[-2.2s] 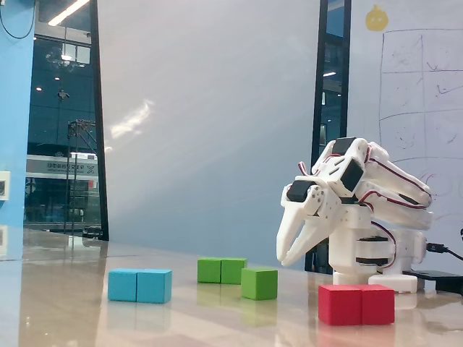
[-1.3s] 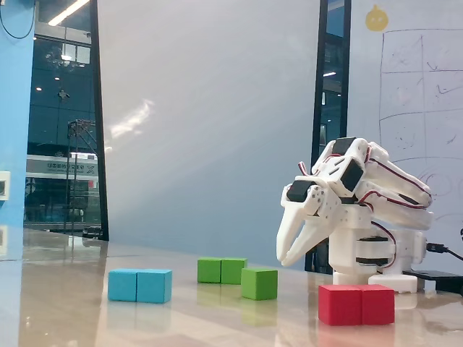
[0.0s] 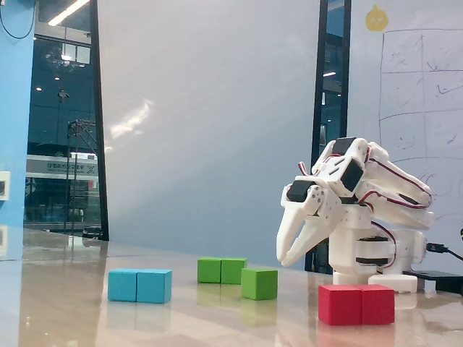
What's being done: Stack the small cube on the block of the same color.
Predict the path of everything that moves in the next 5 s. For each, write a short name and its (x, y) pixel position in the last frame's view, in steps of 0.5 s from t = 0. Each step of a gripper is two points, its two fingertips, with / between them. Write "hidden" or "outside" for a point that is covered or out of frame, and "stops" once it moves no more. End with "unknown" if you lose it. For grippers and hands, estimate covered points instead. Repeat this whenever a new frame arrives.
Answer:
gripper: (284, 263)/(284, 263) (284, 263)/(284, 263) (284, 263)/(284, 263) (284, 258)/(284, 258) (265, 208)/(265, 208) (246, 215)/(246, 215) (270, 246)/(270, 246) (268, 257)/(268, 257) (253, 258)/(253, 258) (261, 260)/(233, 263) (272, 268)/(243, 276)

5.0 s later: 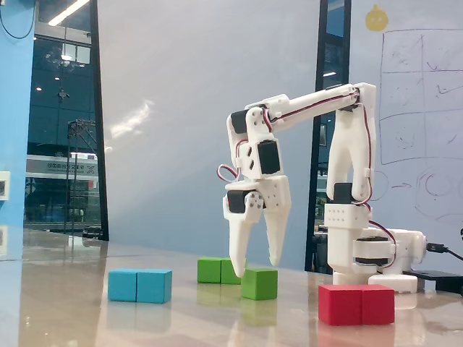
small green cube: (259, 283) (260, 283) (257, 283) (255, 283) (248, 279) (222, 260) (198, 240) (206, 237) (213, 234) (215, 240) (217, 245)
gripper: (272, 268)/(243, 276) (277, 273)/(248, 284) (263, 278)/(236, 285) (261, 279)/(242, 283) (259, 275)/(240, 279) (227, 255)/(206, 254) (196, 229)/(177, 224) (201, 227)/(183, 223) (222, 230)/(203, 229) (226, 241)/(207, 241) (227, 243)/(206, 244)

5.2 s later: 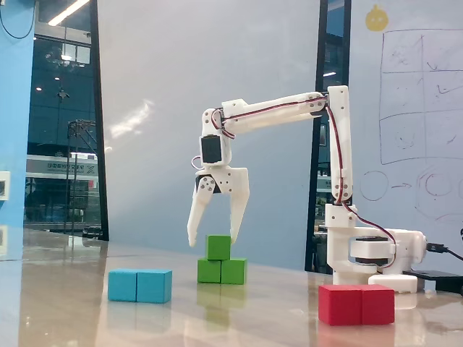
gripper: (229, 244)/(196, 246) (229, 244)/(192, 246) (229, 244)/(192, 246) (222, 224)/(185, 220) (214, 195)/(179, 181) (254, 217)/(217, 201) (278, 261)/(260, 250) (280, 263)/(280, 263) (288, 263)/(288, 263) (286, 264)/(286, 264) (283, 264)/(283, 264)

